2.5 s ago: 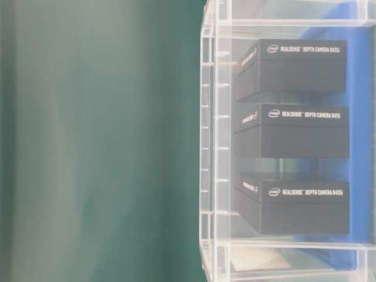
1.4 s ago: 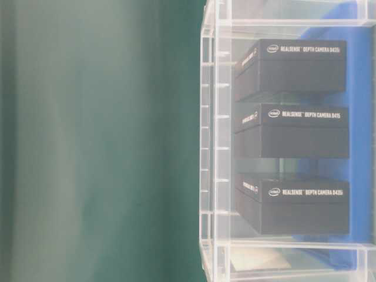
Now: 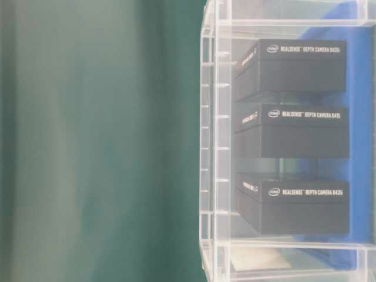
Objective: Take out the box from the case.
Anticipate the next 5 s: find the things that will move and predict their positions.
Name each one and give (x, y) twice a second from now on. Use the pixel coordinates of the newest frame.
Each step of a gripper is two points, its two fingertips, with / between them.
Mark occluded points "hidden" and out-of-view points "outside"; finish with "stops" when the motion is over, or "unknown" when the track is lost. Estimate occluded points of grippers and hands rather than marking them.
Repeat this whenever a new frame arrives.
robot's right gripper: outside outside outside outside outside outside outside outside (173, 61)/outside (185, 133)/(192, 69) (195, 169)/(204, 104)

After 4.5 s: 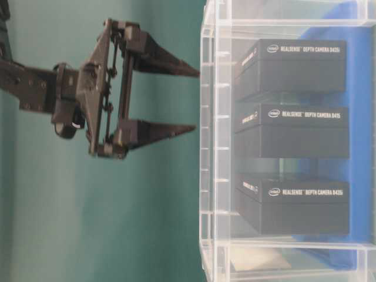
robot's right gripper: (185, 136)/(193, 72) (195, 170)/(204, 105) (201, 174)/(210, 108) (201, 174)/(209, 108) (201, 174)/(209, 108) (210, 176)/(218, 111) (225, 170)/(232, 106) (233, 171)/(240, 108) (249, 172)/(255, 109) (261, 174)/(265, 110) (262, 163)/(265, 118)

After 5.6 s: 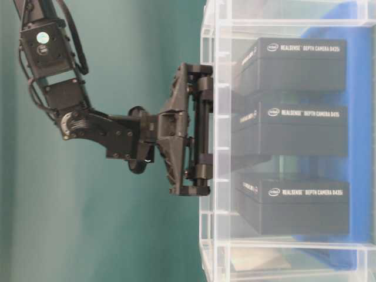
black RealSense D415 box: (290, 129) (242, 136) (190, 131) (172, 130) (163, 130) (160, 130) (160, 130) (156, 131) (147, 129) (137, 128) (129, 125)
robot's right gripper: (259, 162)/(262, 117) (214, 165)/(216, 120) (159, 158)/(162, 113) (131, 158)/(135, 113) (131, 158)/(135, 113) (130, 157)/(134, 113) (130, 157)/(134, 113) (127, 160)/(131, 114) (109, 158)/(114, 107) (99, 162)/(105, 104) (81, 168)/(91, 95)

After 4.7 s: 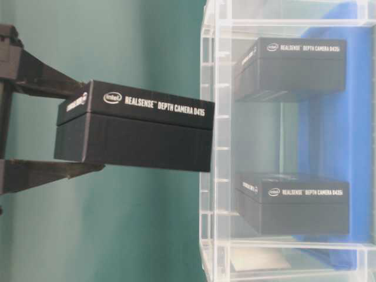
black RealSense D415 box: (133, 127) (131, 118) (138, 110) (172, 114) (250, 114) (329, 104) (369, 98) (375, 102) (375, 110) (375, 115) (375, 115)
robot's right gripper: (92, 165)/(99, 101) (72, 166)/(84, 86) (79, 167)/(90, 81) (106, 178)/(116, 88) (191, 182)/(199, 90) (263, 169)/(268, 74) (358, 150)/(363, 55) (372, 169)/outside (373, 170)/outside (354, 174)/(363, 50) (271, 177)/(283, 59)

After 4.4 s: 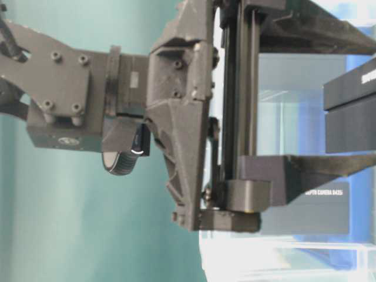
robot's right gripper: (357, 171)/(366, 48) (298, 178)/(311, 58) (183, 174)/(198, 61) (155, 174)/(170, 63) (145, 122)/(151, 11) outside outside outside outside outside outside

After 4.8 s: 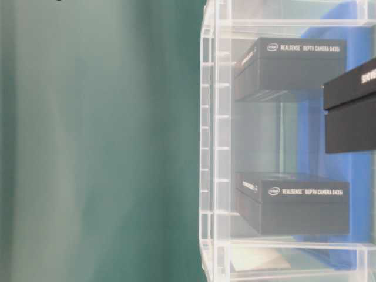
robot's left gripper: outside outside outside outside/(131, 252) (144, 241)/(131, 175) (148, 226)/(136, 160) (148, 227)/(137, 161) (148, 227)/(137, 161) (154, 228)/(144, 163) (181, 230)/(174, 165) (211, 227)/(207, 162)

